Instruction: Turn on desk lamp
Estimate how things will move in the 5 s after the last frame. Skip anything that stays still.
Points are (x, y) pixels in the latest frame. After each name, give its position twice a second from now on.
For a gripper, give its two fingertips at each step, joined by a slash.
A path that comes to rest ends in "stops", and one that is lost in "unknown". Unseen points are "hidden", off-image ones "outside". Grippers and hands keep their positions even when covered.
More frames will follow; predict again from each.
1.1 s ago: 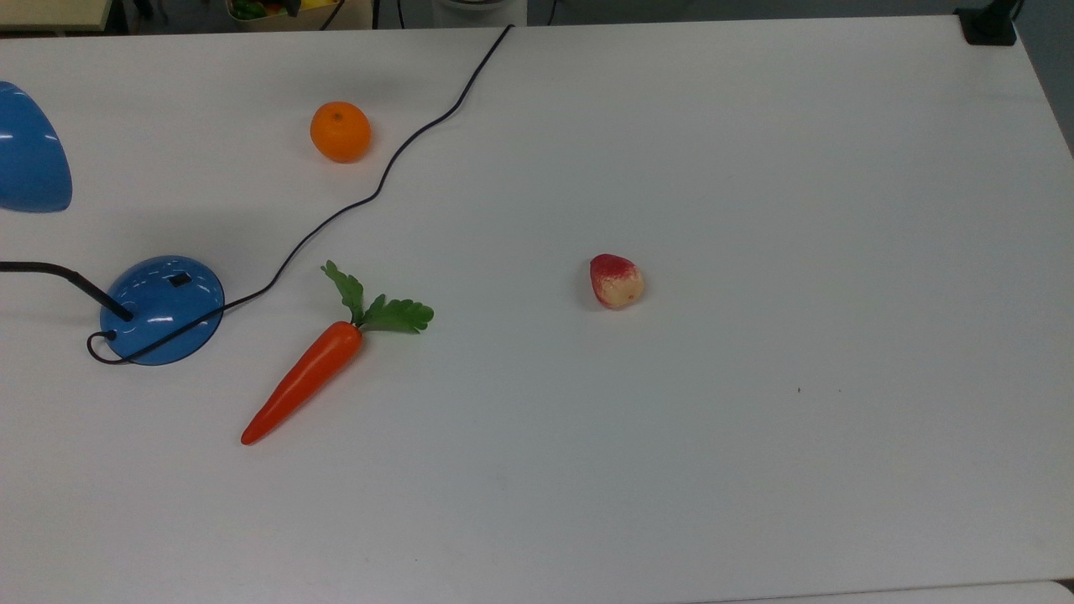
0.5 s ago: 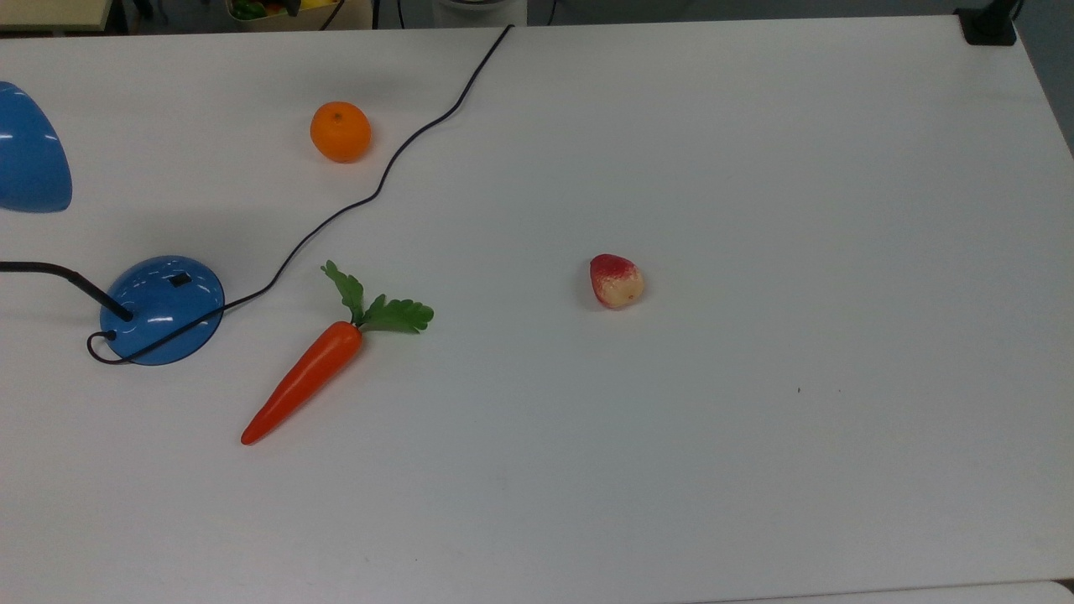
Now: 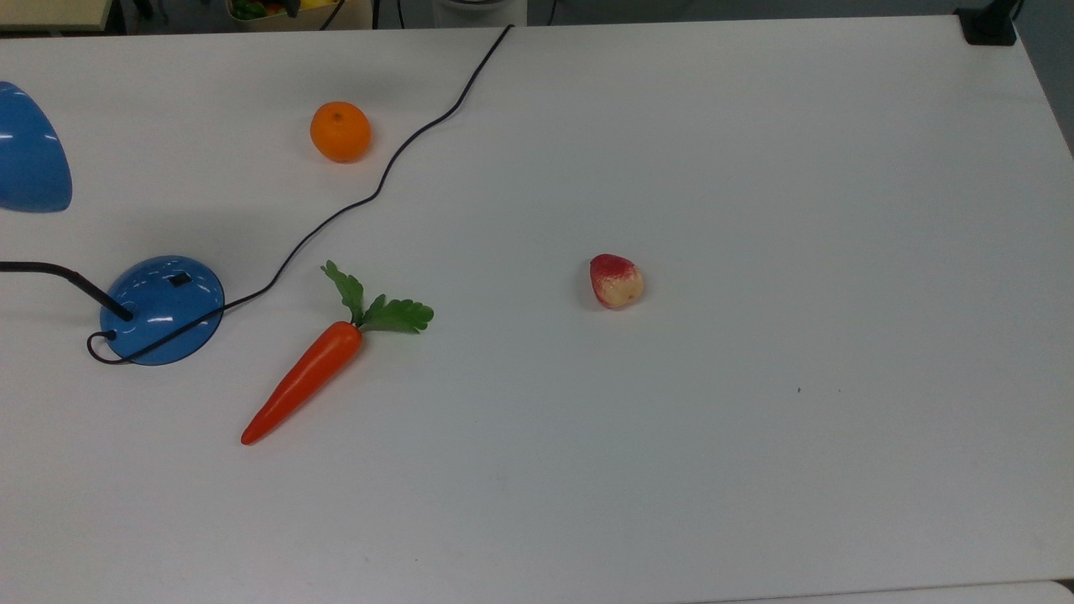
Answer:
gripper: (211, 1)/(288, 13) (222, 26)/(249, 34) (174, 93)/(175, 93) (146, 169)/(146, 169) (167, 231)/(168, 232) (165, 255)/(166, 256) (173, 277)/(174, 277) stops

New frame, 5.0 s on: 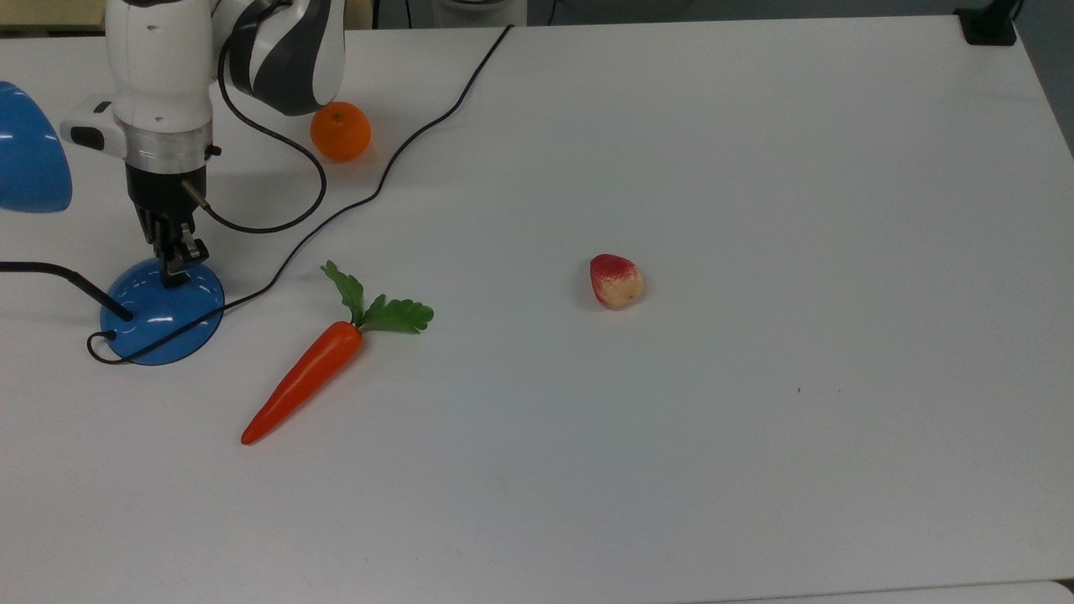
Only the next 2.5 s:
gripper: (174, 283)/(174, 284) (171, 289)/(171, 289) (171, 288)/(171, 288) (209, 253)/(209, 253) (266, 177)/(288, 188) (248, 60)/(326, 74)

